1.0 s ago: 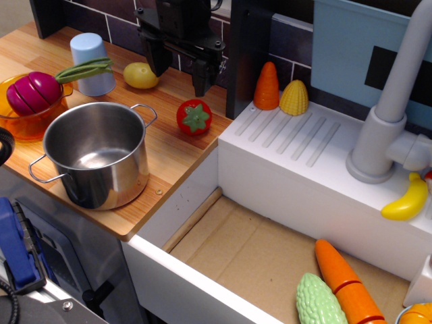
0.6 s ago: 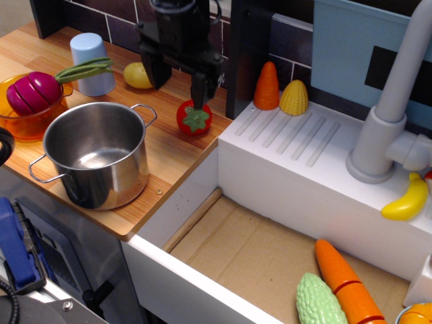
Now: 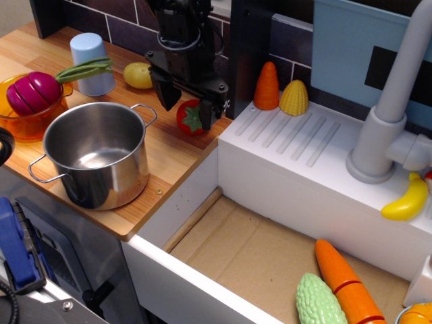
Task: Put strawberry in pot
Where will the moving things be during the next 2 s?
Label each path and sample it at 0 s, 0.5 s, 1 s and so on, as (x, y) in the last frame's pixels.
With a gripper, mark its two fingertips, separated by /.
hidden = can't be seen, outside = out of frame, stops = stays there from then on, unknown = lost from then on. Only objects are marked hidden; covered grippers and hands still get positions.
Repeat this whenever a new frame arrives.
red toy strawberry: (194, 117) (192, 114) (184, 101) (138, 65) (103, 64)
black robot gripper: (167, 110)/(207, 130) (173, 115)/(208, 131) (165, 101)/(197, 119) (119, 64)/(155, 86) (80, 65)/(124, 88)

